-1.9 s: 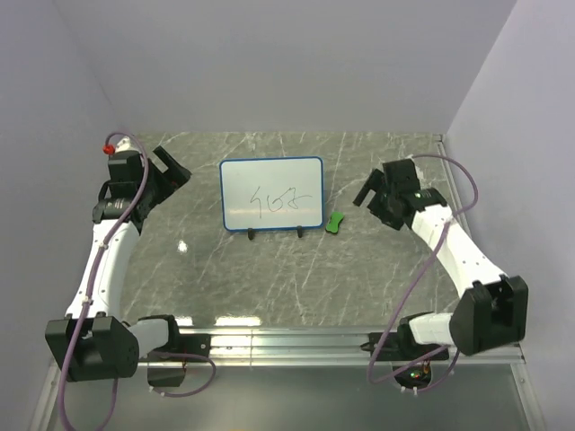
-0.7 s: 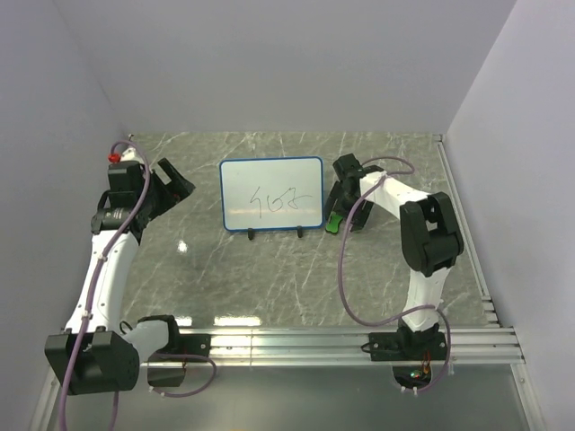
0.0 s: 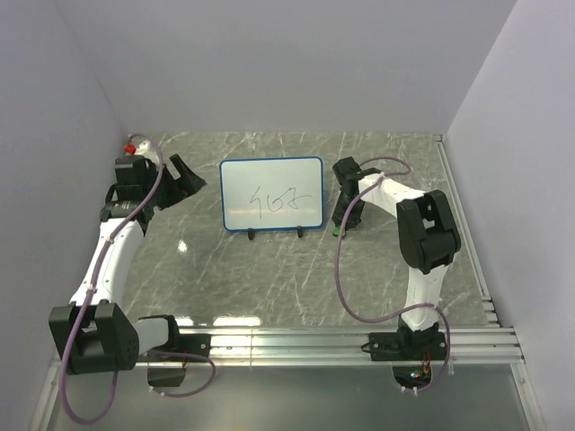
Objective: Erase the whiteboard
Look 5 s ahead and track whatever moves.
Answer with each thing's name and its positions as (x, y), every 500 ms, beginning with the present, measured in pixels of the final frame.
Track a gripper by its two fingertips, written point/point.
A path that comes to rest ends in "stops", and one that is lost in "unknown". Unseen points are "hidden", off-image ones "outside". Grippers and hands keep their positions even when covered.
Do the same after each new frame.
green eraser: (340, 225) (359, 226) (344, 218) (294, 210) (252, 205) (264, 202) (295, 196) (261, 207) (273, 216) (312, 200) (270, 207)
robot's left gripper: (181, 193)/(204, 182) (208, 198)/(220, 195) (217, 185)/(224, 184) (229, 181)/(230, 181) (232, 184)/(233, 184) (232, 185)/(233, 185) (235, 190)/(235, 190) stops
robot's right gripper: (339, 225)/(346, 228) (355, 224)/(363, 226) (346, 217)/(354, 220) (295, 186)/(303, 188) (245, 207)/(252, 207) (249, 199)/(257, 199) (310, 188)/(317, 191) (259, 199)/(266, 201) (267, 212)/(274, 214) (316, 193)/(322, 197) (247, 205)/(254, 208)

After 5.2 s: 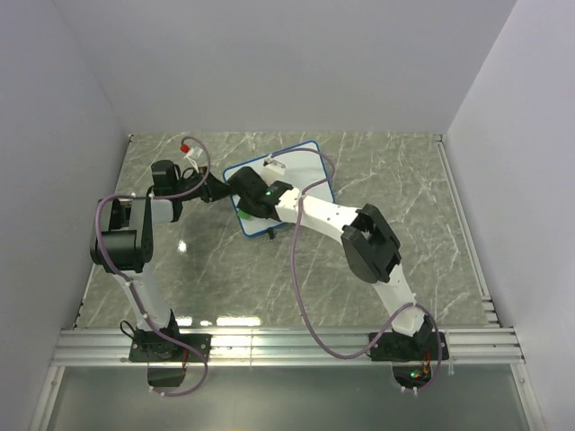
green eraser: (248, 210) (310, 175) (319, 185) (296, 191) (268, 195) (261, 202) (279, 212) (321, 214) (346, 229) (336, 222) (336, 222)
robot's left gripper: (236, 191)/(237, 191) (237, 191)/(238, 191) (237, 192)/(238, 192) (237, 192)/(238, 192) (237, 192)/(238, 192) (237, 192)/(238, 192) (238, 192)/(238, 192) (240, 192)/(243, 192) (232, 191)/(240, 191) (187, 172)/(198, 171) (175, 201)/(191, 197)
robot's right gripper: (246, 203)/(253, 206) (310, 168)/(316, 173) (318, 174)/(323, 179) (317, 181)/(322, 186) (265, 187)/(271, 191) (261, 196)/(266, 200) (270, 206)/(276, 211) (317, 207)/(323, 211) (349, 224)/(355, 228) (333, 216)/(358, 228) (358, 191)/(384, 203)

